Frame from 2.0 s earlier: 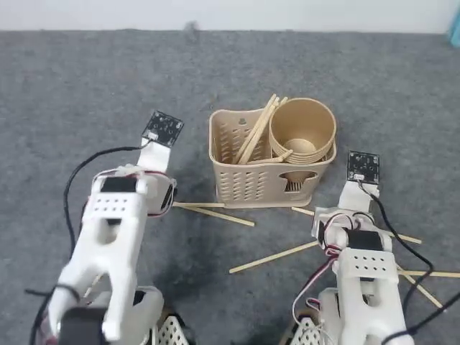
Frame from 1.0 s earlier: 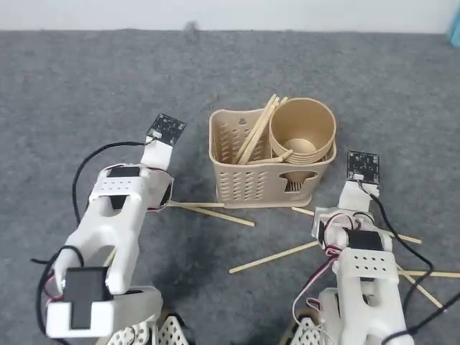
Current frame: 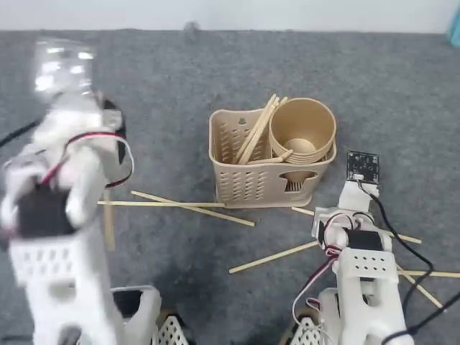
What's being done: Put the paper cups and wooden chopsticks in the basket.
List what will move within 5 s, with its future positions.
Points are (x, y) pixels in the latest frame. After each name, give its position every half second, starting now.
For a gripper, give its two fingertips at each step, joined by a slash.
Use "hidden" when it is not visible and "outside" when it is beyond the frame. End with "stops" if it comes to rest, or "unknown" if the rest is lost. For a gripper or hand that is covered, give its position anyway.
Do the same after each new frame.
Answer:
wooden chopstick: (107, 180) (142, 63) (201, 88) (220, 130) (220, 142) (219, 142) (219, 142) (219, 142) (219, 142) (219, 142) (207, 144)
beige plastic basket: (270, 159) (270, 159) (270, 159) (270, 159) (270, 159) (270, 159) (270, 159) (270, 159) (270, 159) (270, 159) (257, 157)
stack of brown paper cups: (302, 137) (302, 137) (302, 137) (302, 137) (302, 137) (302, 137) (302, 137) (302, 137) (302, 137) (302, 137) (285, 133)
left gripper: (93, 95)/(101, 93) (72, 4)/(88, 1) (166, 30)/(177, 28) (198, 67)/(221, 66) (146, 104)/(185, 102) (135, 168)/(168, 165) (147, 179)/(179, 179) stops
right gripper: (335, 229)/(362, 233) (335, 229)/(362, 233) (335, 229)/(362, 233) (335, 229)/(362, 233) (335, 229)/(362, 233) (338, 232)/(365, 235) (355, 236)/(382, 237) (356, 231)/(384, 231) (354, 234)/(379, 227) (359, 226)/(385, 219) (358, 229)/(381, 218)

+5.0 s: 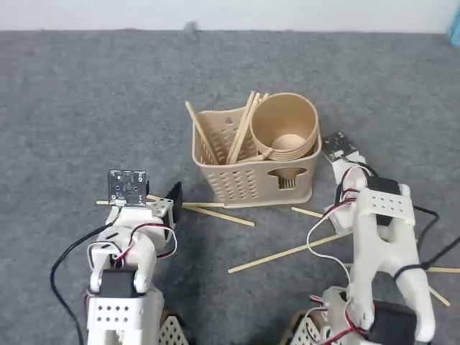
wooden chopstick: (207, 144) (212, 143) (216, 142) stops
wooden chopstick: (356, 225) (363, 223) (369, 220) (402, 226) (441, 233) (456, 236) stops
wooden chopstick: (408, 268) (409, 269) (411, 271) (423, 271) (438, 271) (444, 271) stops
beige plastic basket: (257, 157) (262, 156) (266, 155) stops
stack of brown paper cups: (285, 133) (291, 132) (297, 130) stops
right gripper: (358, 229)/(381, 218) (366, 228)/(385, 218) (374, 227)/(388, 219) outside outside outside outside outside outside outside outside

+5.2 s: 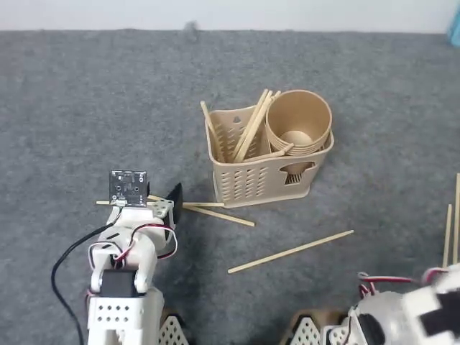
wooden chopstick: hidden (438, 226) (404, 160) (332, 106) (276, 113) (259, 151) (256, 159) stops
wooden chopstick: (444, 271) hidden hidden hidden (444, 271) (444, 271) hidden (444, 271) (444, 271) (442, 270) (431, 268)
right gripper: outside outside (450, 78)/(459, 73) (384, 62)/(395, 60) (319, 61)/(334, 60) (320, 98)/(341, 93) (433, 157)/(459, 167) outside outside outside outside

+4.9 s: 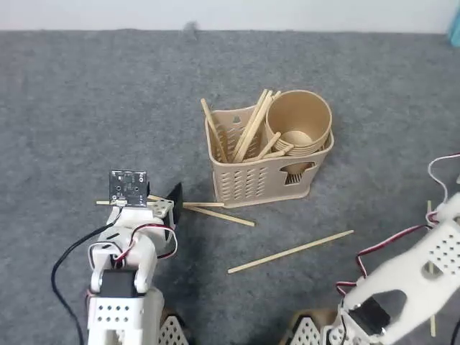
wooden chopstick: hidden hidden (424, 204) (376, 166) (333, 115) (295, 111) (271, 142) (257, 161) stops
right gripper: outside outside outside (438, 111)/(446, 114) (380, 72)/(392, 72) (333, 54)/(342, 55) (295, 87)/(313, 84) (305, 120)/(332, 117) (396, 184)/(424, 192) (430, 219)/(452, 231) (434, 209)/(455, 219)

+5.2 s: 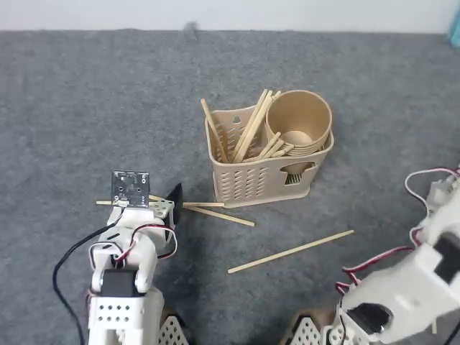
wooden chopstick: (432, 265) hidden hidden hidden (431, 252) (403, 206) (374, 119) (327, 125) (280, 131) (260, 140) (257, 149)
left gripper: (149, 182)/(180, 183) (149, 182)/(180, 183) (149, 182)/(180, 183) (149, 182)/(180, 183) (149, 182)/(180, 183) (149, 182)/(180, 183) (149, 182)/(180, 183) (149, 182)/(180, 183) (149, 182)/(180, 183) (145, 182)/(176, 182) (137, 183)/(168, 182)
right gripper: (436, 206)/(456, 214) (436, 204)/(451, 211) (436, 202)/(447, 207) (442, 200)/(450, 204) (451, 197)/(458, 201) (434, 156)/(443, 161) (421, 74)/(433, 81) (364, 78)/(375, 82) (306, 81)/(317, 84) (301, 124)/(316, 123) (330, 193)/(352, 189)

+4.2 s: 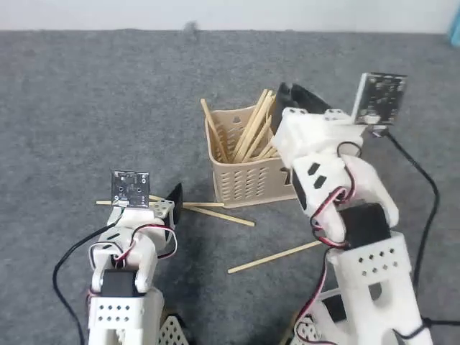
wooden chopstick: (262, 134) (259, 143) (256, 153) stops
wooden chopstick: (160, 204) (160, 204) (160, 204) (160, 204) (160, 204) (160, 204) (160, 207) (152, 226) (129, 238) (104, 145) (137, 160)
left gripper: (149, 182)/(180, 183) (142, 182)/(173, 182) (134, 183)/(165, 181) (119, 187)/(150, 182) (102, 192)/(132, 184) (91, 200)/(119, 188) (90, 209)/(112, 198) (92, 209)/(101, 205) (86, 191)/(92, 187) (50, 116)/(58, 114) (36, 44)/(47, 43)
right gripper: (283, 83)/(294, 84) (313, 152)/(330, 150) (342, 221)/(367, 215) (345, 237)/(370, 230) (342, 240)/(366, 232) stops

